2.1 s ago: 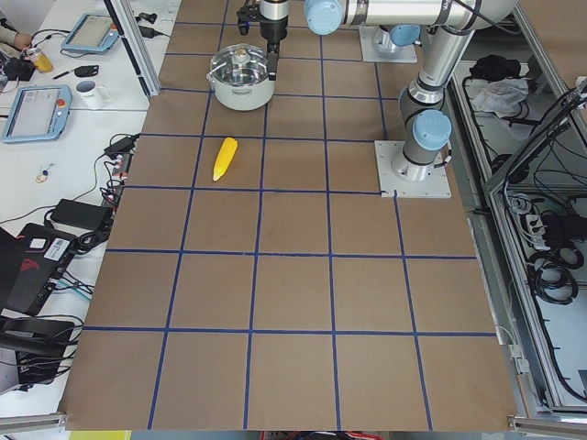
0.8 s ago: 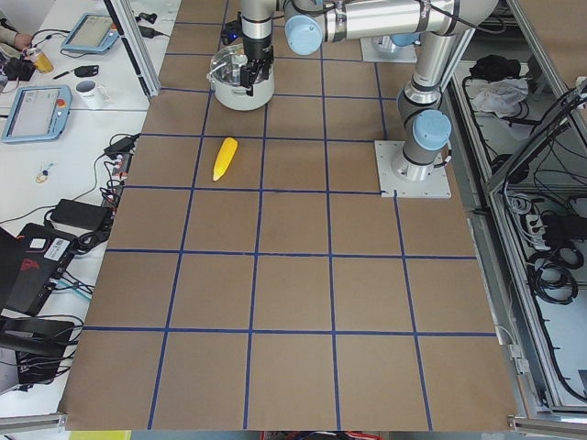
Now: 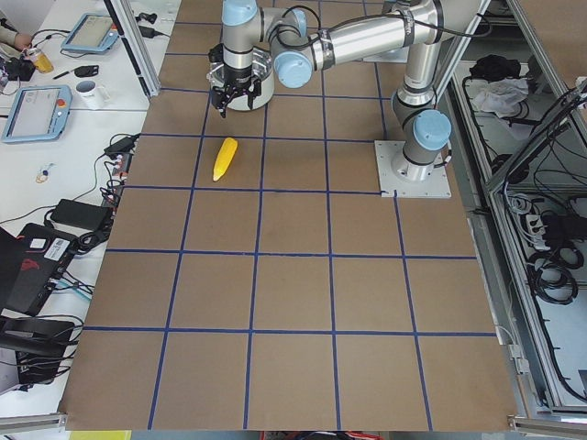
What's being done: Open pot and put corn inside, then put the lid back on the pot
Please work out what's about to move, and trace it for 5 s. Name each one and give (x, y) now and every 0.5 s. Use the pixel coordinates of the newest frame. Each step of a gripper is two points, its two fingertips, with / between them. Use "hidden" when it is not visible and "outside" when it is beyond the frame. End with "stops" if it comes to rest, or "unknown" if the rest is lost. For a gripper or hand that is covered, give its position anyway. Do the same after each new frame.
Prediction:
yellow corn cob: (225, 158) (225, 158) (225, 158) (225, 158) (225, 158) (225, 158) (224, 155) (222, 150) (226, 127) (232, 98) (237, 69)
glass pot lid: (240, 63) (240, 63) (240, 63) (240, 63) (240, 63) (242, 55) (252, 37) (272, 9) hidden hidden hidden
robot's left gripper: (222, 124)/(247, 116) (210, 140)/(236, 136) (203, 151)/(229, 150) (206, 159)/(231, 158) (209, 159)/(233, 159) (211, 159)/(235, 159) (214, 162)/(236, 162) (219, 157)/(231, 157) (220, 124)/(232, 125) (229, 87)/(240, 87) (233, 68)/(242, 68)
robot's right gripper: (249, 5)/outside (237, 43)/(240, 30) (232, 57)/(235, 45) (235, 62)/(237, 50) (236, 63)/(237, 54) (235, 60)/(236, 53) (244, 35)/(244, 28) outside outside outside outside

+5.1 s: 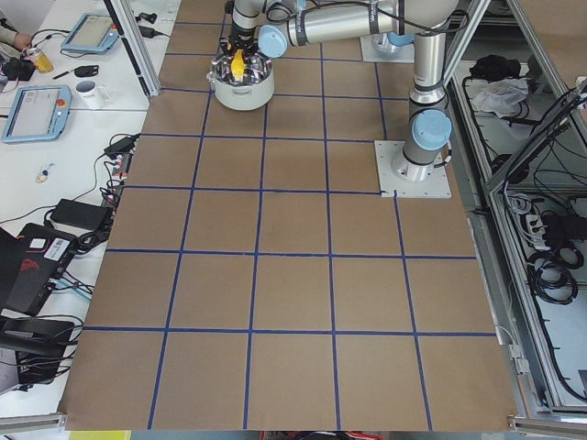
yellow corn cob: (238, 63) (241, 65) (244, 67) (244, 70) stops
glass pot lid: hidden hidden hidden hidden hidden hidden (253, 16) (247, 44) (244, 54) (243, 57) (241, 60)
robot's left gripper: (232, 66)/(241, 66) (235, 63)/(243, 63) (238, 67)/(247, 67) (238, 70)/(250, 69) (234, 64)/(254, 59) (232, 54)/(250, 44) (239, 63)/(252, 48) (266, 66)/(271, 49) (276, 73)/(276, 56) (276, 79)/(276, 63) (274, 80)/(273, 62)
robot's right gripper: outside outside outside outside outside outside (251, 6)/outside (244, 43)/(245, 36) (241, 53)/(242, 46) (238, 56)/(239, 50) (236, 58)/(237, 52)

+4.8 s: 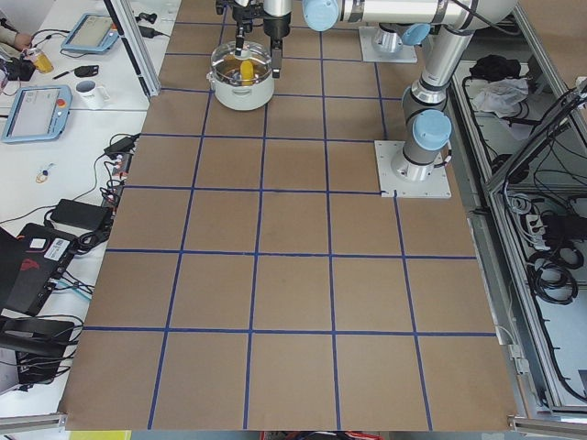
robot's right gripper: (237, 58)/(237, 51) (236, 59)/(237, 52) (236, 60)/(237, 54) (236, 61)/(236, 54) (236, 61)/(236, 55) (236, 62)/(236, 55) (236, 61)/(236, 49) (244, 37)/(244, 24) (271, 1)/outside outside outside

